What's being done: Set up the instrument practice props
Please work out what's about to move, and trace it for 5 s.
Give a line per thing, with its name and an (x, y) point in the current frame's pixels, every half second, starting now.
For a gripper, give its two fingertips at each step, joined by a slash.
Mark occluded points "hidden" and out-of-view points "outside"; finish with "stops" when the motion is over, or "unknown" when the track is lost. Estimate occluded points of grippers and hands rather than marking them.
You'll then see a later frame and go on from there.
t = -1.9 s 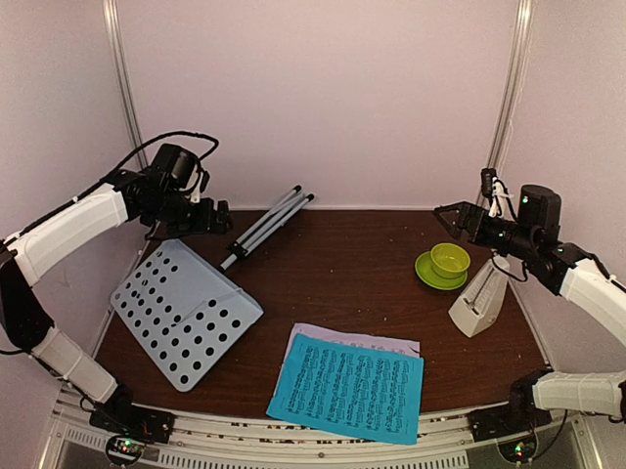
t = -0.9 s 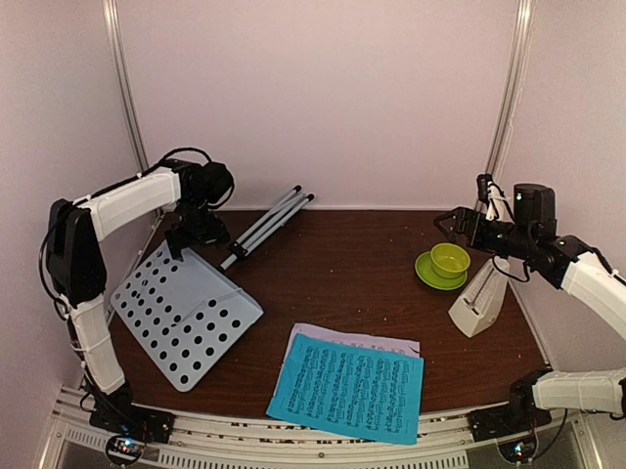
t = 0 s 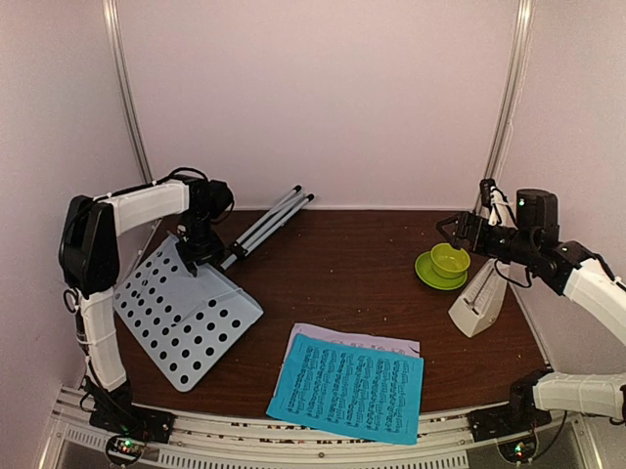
white perforated music stand: (198, 295) (192, 289) (182, 265) (164, 201) (208, 130) (258, 95) (321, 98) (362, 120) (378, 133) (382, 135) (385, 140)
robot's left gripper: (195, 276)/(211, 268) (207, 268)/(208, 268) (197, 244)/(198, 244) (191, 187)/(191, 187) (233, 138)/(233, 139) (278, 109)/(279, 109) (324, 128)/(324, 129) (345, 156)/(345, 156) (357, 172)/(357, 172) (357, 169)/(357, 170) (347, 139)/(350, 165)
robot's right gripper: (437, 226)/(463, 233) (437, 226)/(463, 233) (437, 226)/(463, 233) (438, 221)/(463, 229) (431, 212)/(455, 218) (418, 195)/(438, 199) (400, 157)/(412, 164) (398, 152)/(399, 157) (369, 181)/(365, 184) (358, 183)/(356, 183) (356, 182)/(355, 182)

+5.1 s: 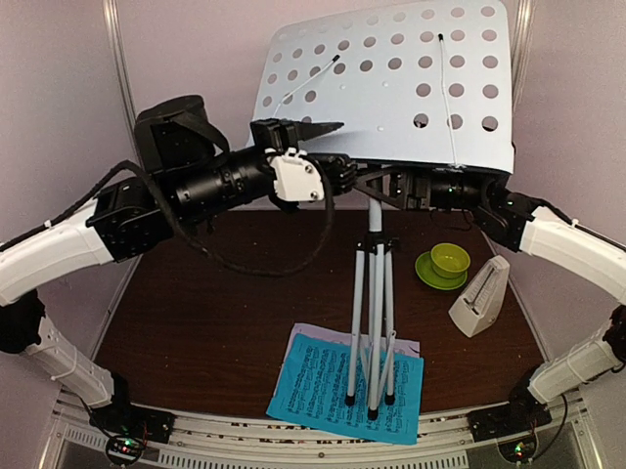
white perforated music stand: (385, 141) (393, 116) (397, 110) (400, 104) (394, 101) (390, 99) (389, 103) (380, 104) (355, 104) (340, 108) (342, 110)
robot's left gripper: (340, 123)/(346, 158) (226, 20)/(273, 67) (214, 125)/(256, 152) (254, 206)/(290, 226) (306, 214)/(332, 233) (333, 198)/(350, 210) (342, 201)/(345, 204) (325, 196)/(328, 199) (313, 192)/(316, 195) (309, 198)/(312, 201) (308, 198)/(311, 201)
robot's right gripper: (356, 181)/(355, 181) (360, 132)/(361, 133) (368, 110)/(372, 110) (363, 106)/(368, 106) (357, 100)/(361, 100) (352, 104)/(356, 105) (353, 102)/(356, 102) (346, 102)/(349, 101) (322, 106)/(327, 104) (313, 120)/(318, 117) (313, 124)/(318, 121)

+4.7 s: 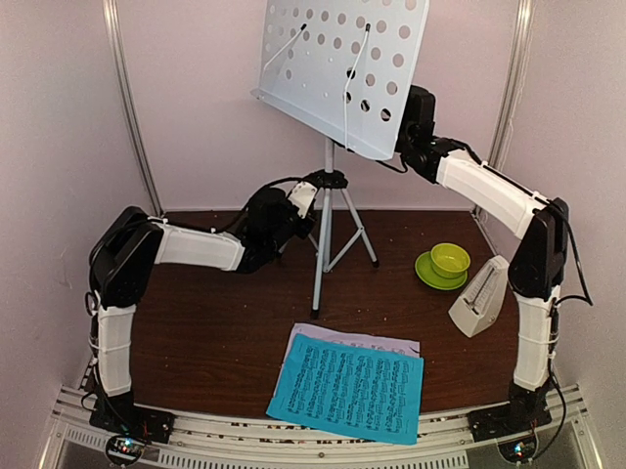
robot's left gripper: (308, 198)/(311, 201) (310, 199)/(313, 201) (306, 199)/(310, 201) (303, 198)/(307, 201) (302, 200)/(306, 202) (284, 197)/(302, 210) (269, 192)/(292, 212) (287, 200)/(303, 219) (289, 217)/(301, 230) (285, 224)/(296, 237) (293, 205)/(303, 219)
robot's right gripper: (313, 122)/(318, 119) (316, 126)/(321, 122) (324, 143)/(336, 135) (338, 134)/(351, 127) (357, 138)/(372, 132) (368, 156)/(389, 151) (353, 192)/(378, 189) (321, 232)/(349, 231) (322, 232)/(349, 230) (327, 231)/(354, 228) (316, 230)/(346, 229)

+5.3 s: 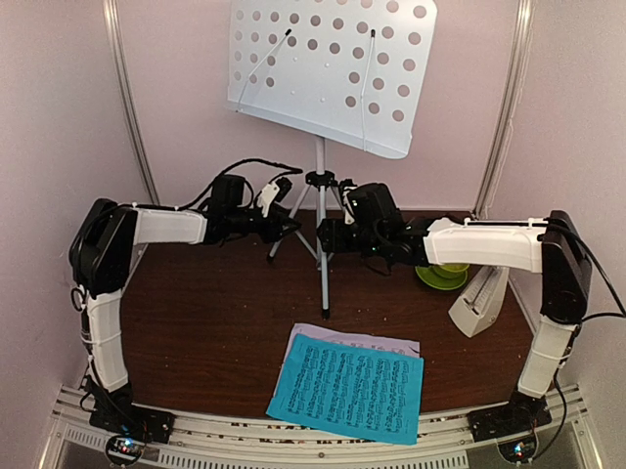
white perforated music stand: (329, 106) (329, 106) (329, 106) (314, 97) (305, 99) (324, 105) (320, 104) (314, 108) (316, 107) (321, 106) (331, 105)
robot's left gripper: (294, 218)/(300, 226) (283, 225)/(293, 235) (300, 199)/(308, 211) (302, 206)/(304, 209) (297, 216)/(299, 219) (307, 224)/(311, 227) (305, 223)/(309, 226) (293, 232)/(297, 235) (299, 232)/(303, 234) (303, 227)/(307, 230) (294, 237)/(304, 248)
robot's right gripper: (318, 232)/(346, 231) (321, 232)/(348, 229) (324, 229)/(353, 226) (326, 224)/(357, 221) (322, 222)/(352, 218) (324, 238)/(350, 231) (335, 243)/(340, 241) (331, 253)/(335, 250) (340, 250)/(343, 248) (345, 245)/(348, 242) (363, 238)/(366, 236)

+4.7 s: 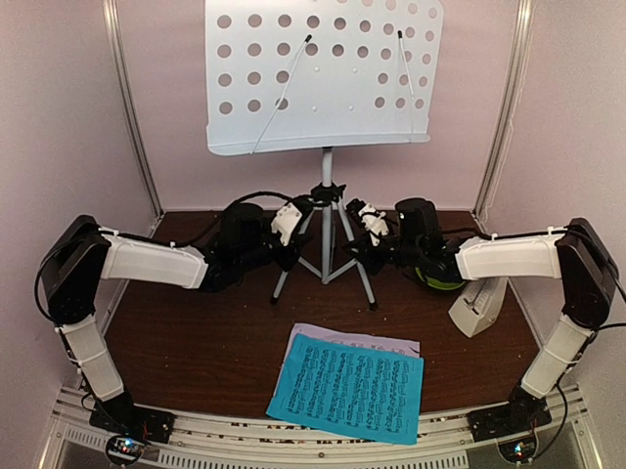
white perforated music stand: (322, 107) (339, 104) (356, 102) stops
blue sheet music: (348, 389) (348, 389) (348, 389) (348, 389) (348, 389) (348, 389) (344, 371) (340, 357) (339, 354) (330, 343) (310, 326)
lilac sheet music: (348, 372) (348, 372) (348, 372) (348, 372) (348, 372) (348, 372) (346, 357) (345, 346) stops
robot's left gripper: (304, 231)/(310, 237) (289, 239)/(299, 249) (291, 234)/(307, 254) (262, 272)/(279, 284) (252, 340)/(265, 346) (248, 372)/(261, 377) (240, 375)/(252, 379) (247, 377)/(261, 379) (264, 351)/(276, 348) (271, 334)/(271, 334) (248, 315)/(248, 315)
robot's right gripper: (347, 246)/(350, 243) (364, 238)/(368, 236) (355, 241)/(373, 232) (375, 228)/(400, 216) (373, 326)/(390, 309) (344, 364)/(358, 349) (314, 346)/(331, 334) (326, 317)/(346, 310) (326, 317)/(346, 311) (325, 316)/(346, 311) (332, 296)/(357, 289)

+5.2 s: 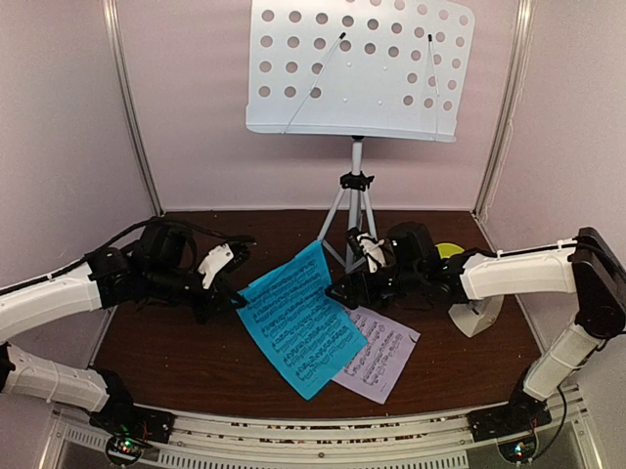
blue sheet music: (302, 320) (301, 321) (299, 321) (299, 320) (303, 302) (318, 274) (345, 209) (390, 118) (413, 74) (419, 63) (417, 63)
robot's left gripper: (245, 303)/(245, 303) (241, 309)/(241, 309) (240, 311)/(240, 312) (241, 309)/(241, 309) (240, 293)/(240, 293) (245, 267)/(245, 269) (231, 174)/(242, 193) (228, 81)/(249, 91) (273, 57)/(298, 73) (307, 68)/(332, 88) (314, 75)/(317, 77)
robot's right gripper: (327, 292)/(350, 280) (328, 300)/(342, 280) (323, 297)/(334, 273) (344, 291)/(355, 266) (328, 293)/(331, 276) (350, 265)/(350, 264) (390, 191)/(390, 191) (445, 95)/(445, 95) (471, 51)/(471, 51) (467, 55)/(467, 55) (462, 54)/(462, 54)

